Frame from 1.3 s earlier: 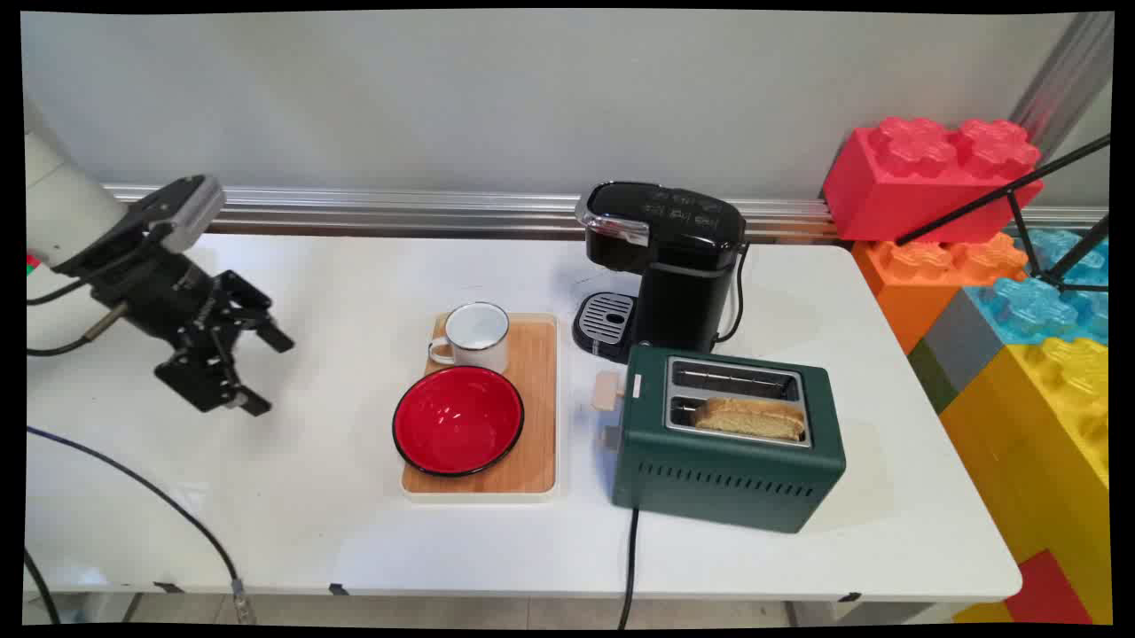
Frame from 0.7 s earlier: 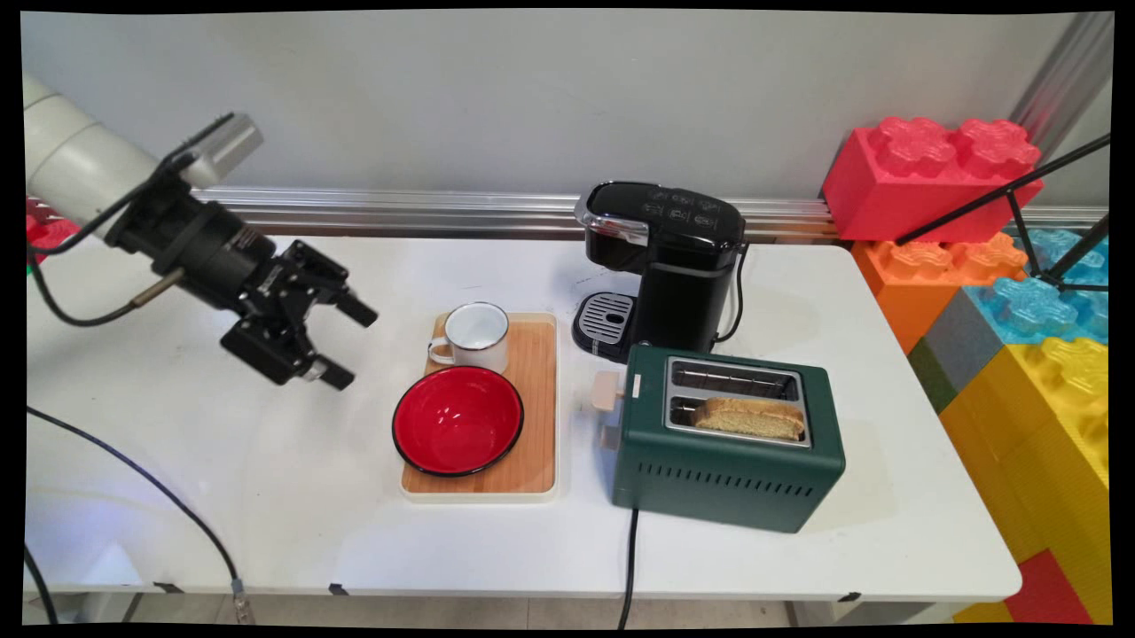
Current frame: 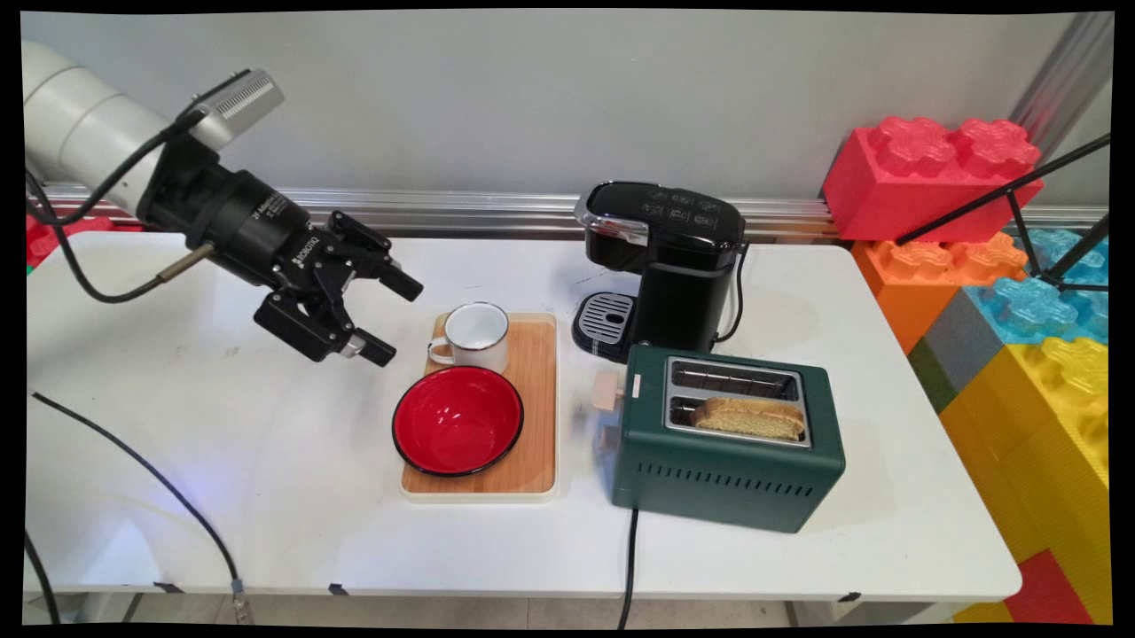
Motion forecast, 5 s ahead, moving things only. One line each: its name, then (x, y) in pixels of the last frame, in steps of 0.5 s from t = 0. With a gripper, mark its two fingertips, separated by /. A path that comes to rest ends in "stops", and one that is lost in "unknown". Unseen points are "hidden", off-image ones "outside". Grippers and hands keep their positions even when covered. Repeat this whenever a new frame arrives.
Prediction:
black robot gripper: (417, 292)/(390, 356) (430, 313)/(414, 349) (436, 330)/(431, 339) (487, 338)/(481, 347) (537, 347)/(532, 356) (578, 360)/(573, 369) (600, 369)/(594, 379) (610, 376)/(604, 387) (612, 384)/(607, 395) (613, 393)/(607, 403) (615, 399)/(609, 408)

